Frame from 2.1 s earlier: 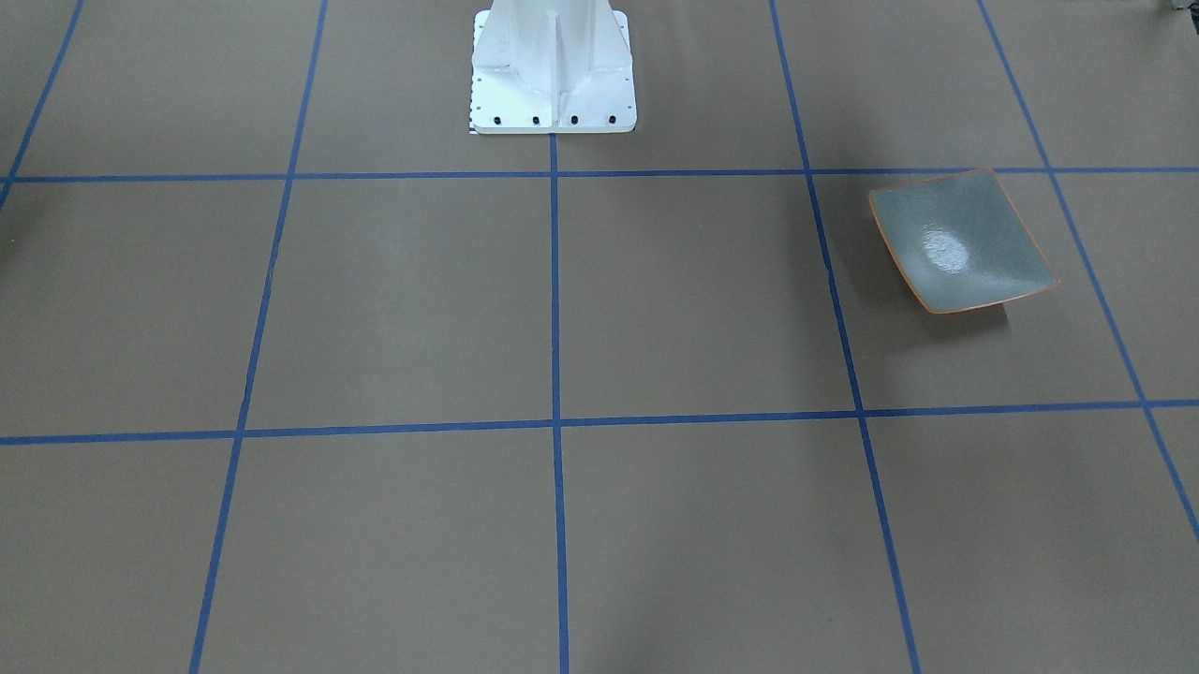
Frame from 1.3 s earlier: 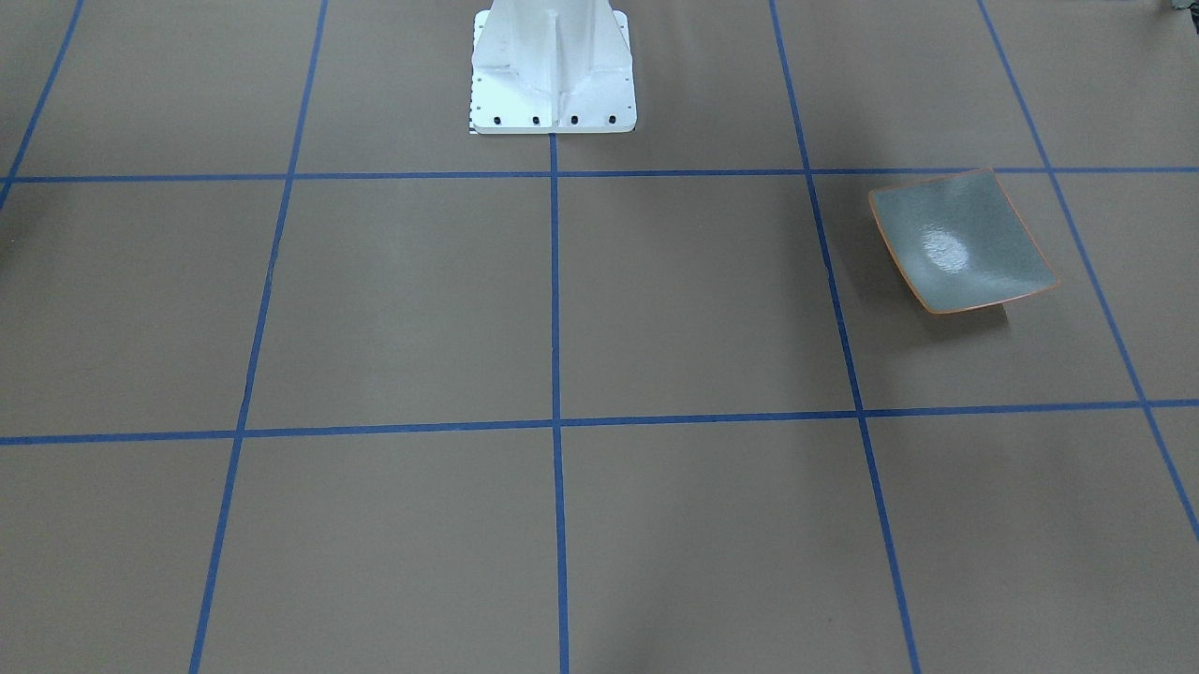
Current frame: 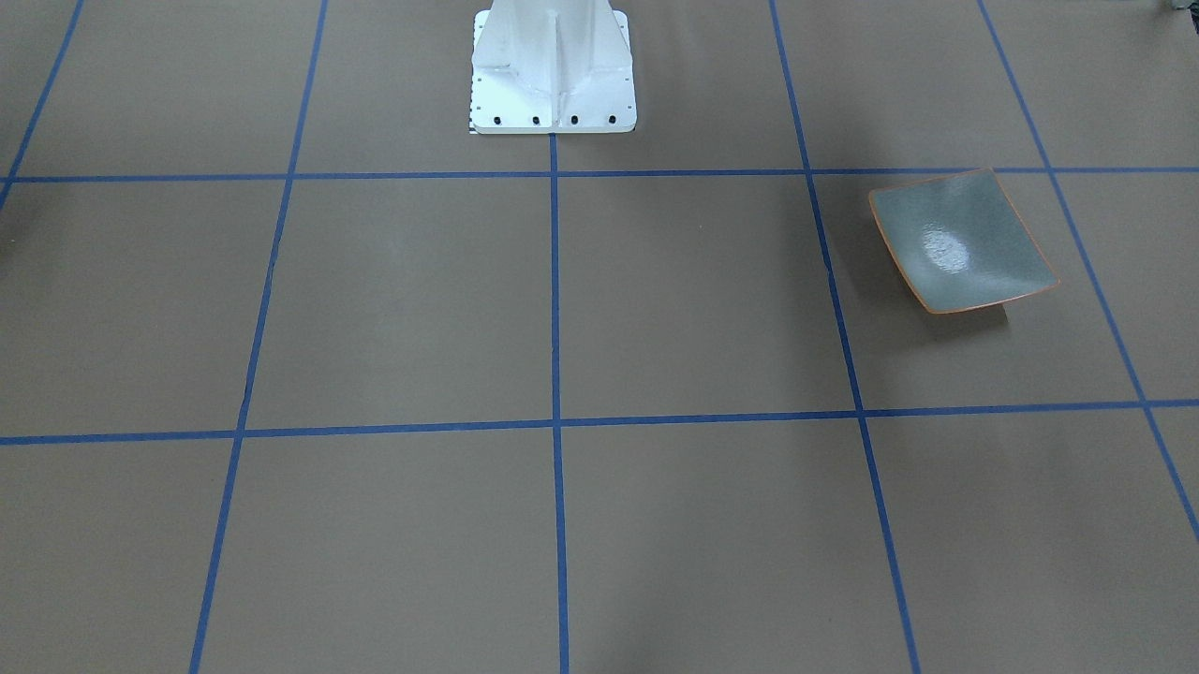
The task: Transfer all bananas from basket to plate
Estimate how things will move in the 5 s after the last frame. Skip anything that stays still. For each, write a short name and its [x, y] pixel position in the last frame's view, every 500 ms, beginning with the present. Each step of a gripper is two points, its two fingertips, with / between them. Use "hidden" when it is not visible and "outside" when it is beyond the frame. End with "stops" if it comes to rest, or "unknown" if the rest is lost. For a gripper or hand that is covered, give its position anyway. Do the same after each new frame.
yellow banana: hidden hidden hidden hidden hidden hidden hidden [480, 296] [517, 272] [553, 248] [585, 226]
robot's left gripper: outside outside outside outside outside outside [1173, 344]/[1097, 337] [1006, 343]/[947, 334] [844, 314]/[790, 294] [718, 295]/[660, 259] [672, 285]/[613, 245]
robot's right gripper: outside outside outside outside outside [226, 394]/[192, 398] [410, 319]/[382, 325] [532, 240]/[506, 251] [596, 196]/[569, 209] [600, 191]/[574, 204] [606, 174]/[580, 187]

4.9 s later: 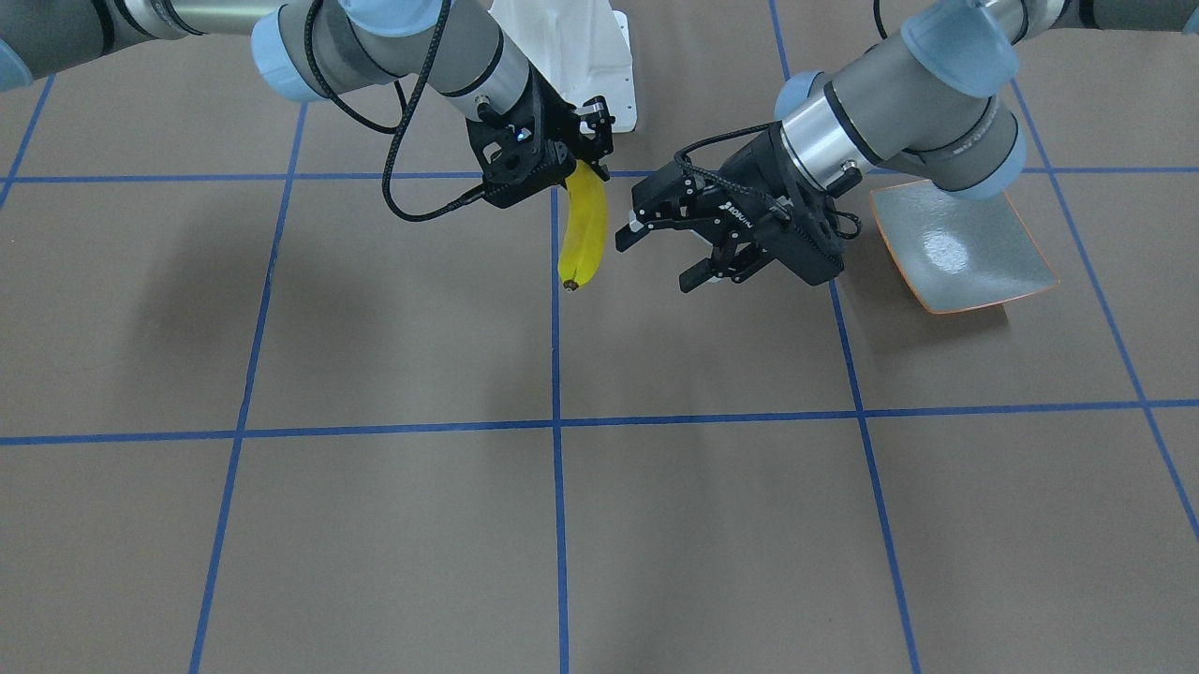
yellow banana: [585, 227] [588, 223] [591, 220] [594, 217] [594, 217] [592, 215] [590, 214] [593, 215] [597, 217] [663, 242] [751, 266]
robot's left gripper: [677, 287]/[618, 247] [647, 280]/[590, 239] [635, 273]/[579, 231] [619, 265]/[567, 225] [601, 256]/[559, 225] [588, 247]/[564, 228] [586, 241]/[561, 224] [586, 242]/[562, 226] [599, 260]/[575, 246] [617, 280]/[594, 268] [763, 307]/[743, 301]
robot's right gripper: [605, 176]/[579, 189] [611, 162]/[585, 176] [611, 163]/[585, 177] [611, 162]/[585, 176] [611, 163]/[585, 177] [610, 165]/[584, 179] [615, 166]/[579, 185] [631, 149]/[567, 182] [611, 125]/[545, 162] [545, 146]/[478, 180] [401, 225]/[334, 249]

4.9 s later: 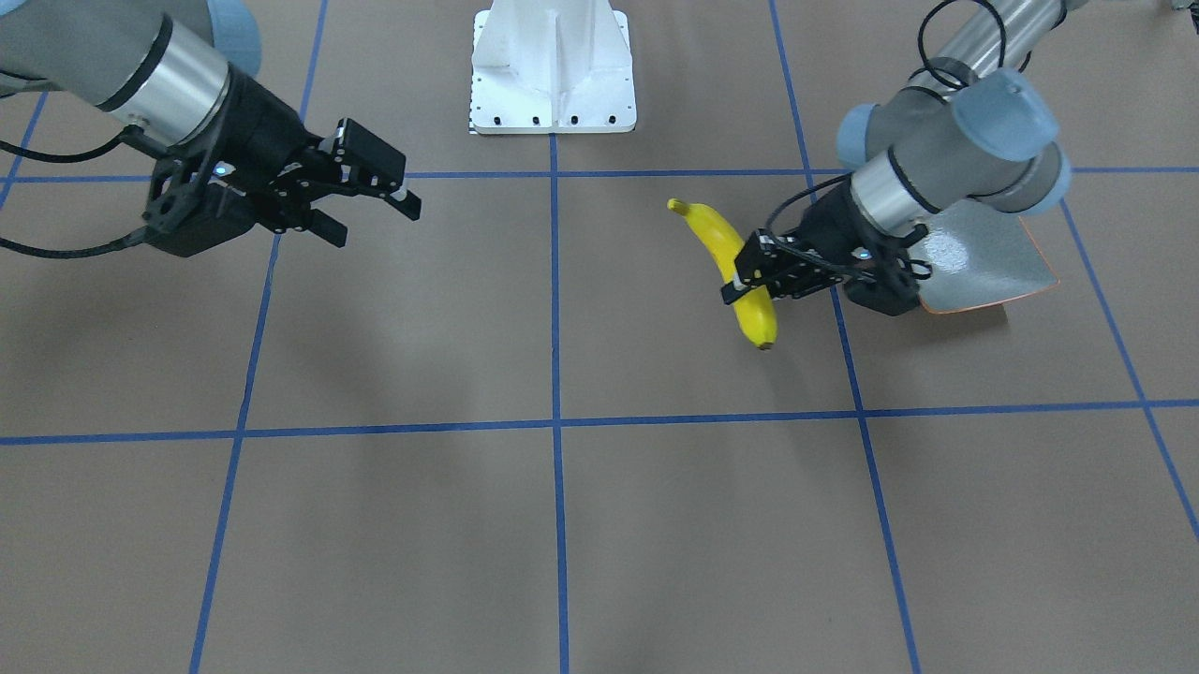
yellow banana: [732, 270] [884, 244] [946, 235] stops
robot's left gripper: [737, 305]/[716, 298] [916, 284]/[897, 279] [991, 242]/[971, 237] [1002, 233]/[981, 228] [1024, 230]/[977, 216] [1057, 237]/[1010, 223] [1104, 263]/[1049, 249] [1110, 279]/[1053, 266] stops
robot's right gripper: [421, 213]/[353, 239] [308, 298]/[240, 315] [279, 334]/[209, 347] [256, 347]/[185, 361] [211, 371]/[137, 386] [51, 397]/outside outside outside outside outside outside

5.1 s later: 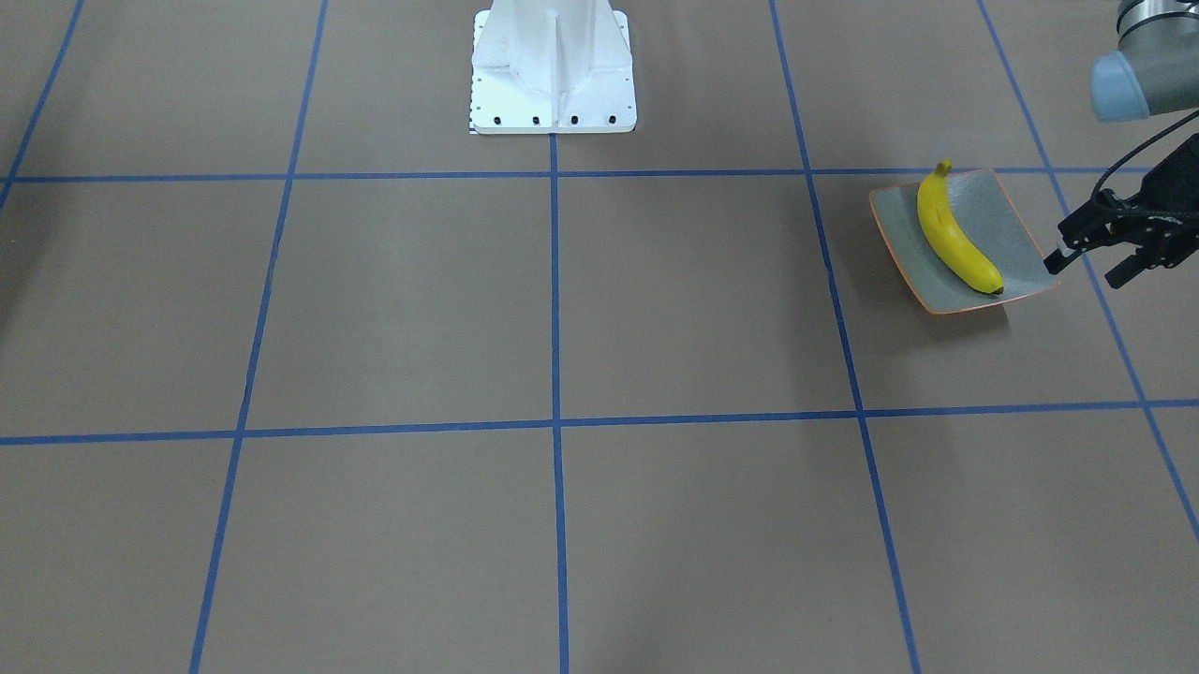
robot's left gripper: [1106, 286]/[1049, 272] [1105, 286]/[1048, 273] [1104, 288]/[1045, 274] [1102, 289]/[1044, 274] [1101, 289]/[1043, 274] [1100, 288]/[1043, 273] [1099, 288]/[1042, 273] [1098, 287]/[1041, 272] [1098, 288]/[1041, 273] [1097, 299]/[1039, 285] [1069, 331]/[1014, 321]
robot's right gripper: outside outside outside outside outside outside outside outside outside outside [67, 413]/[30, 413]

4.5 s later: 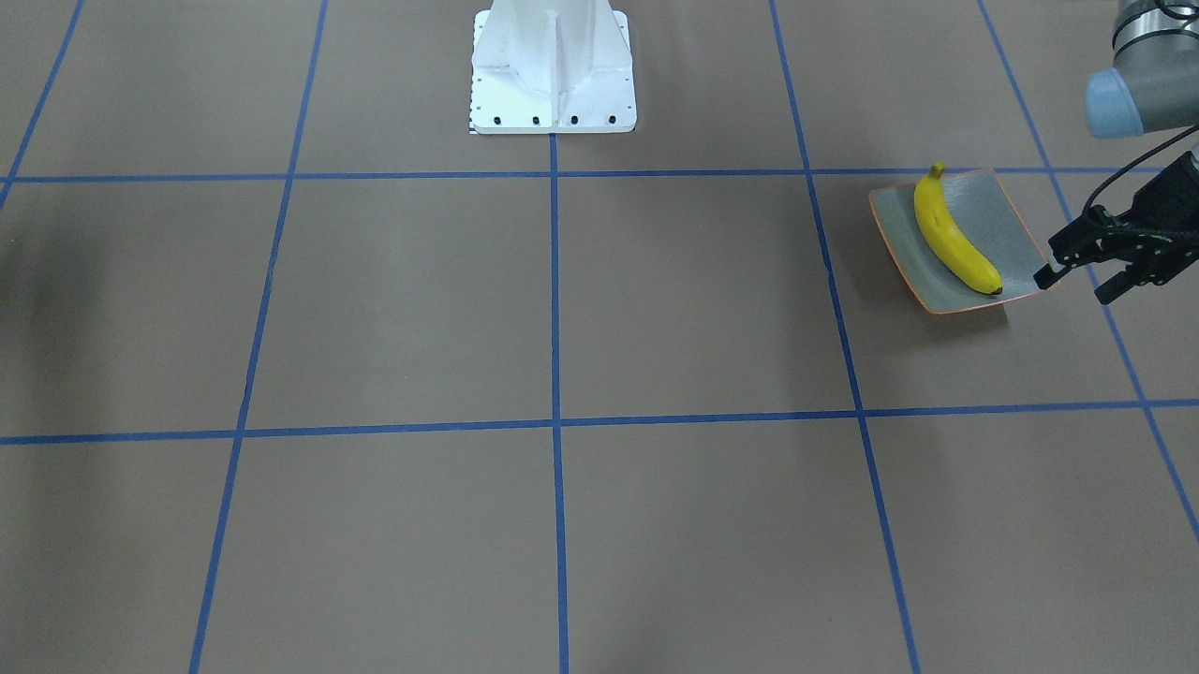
greenish-yellow banana: hidden [114, 330] [287, 291] [461, 249] [525, 216] [536, 200] [545, 185] [544, 177] [542, 169] [549, 167] [581, 183]
robot's left gripper: [1096, 300]/[1039, 286] [1067, 332]/[1012, 322] [936, 328]/[887, 320] [785, 306]/[737, 301] [681, 258]/[629, 245] [628, 228]/[574, 203] [596, 205]/[540, 168] [576, 193]/[522, 156] [555, 187]/[513, 158] [542, 180]/[519, 165] [550, 186]/[527, 172]
robot's right gripper: outside [77, 412]/[40, 412] [320, 376]/[291, 373] [453, 322]/[426, 316] [516, 289]/[489, 285] [535, 271]/[507, 269] [544, 253]/[516, 252] [547, 242]/[519, 242] [547, 239]/[519, 239] [553, 235]/[512, 235] [552, 223]/[483, 227]

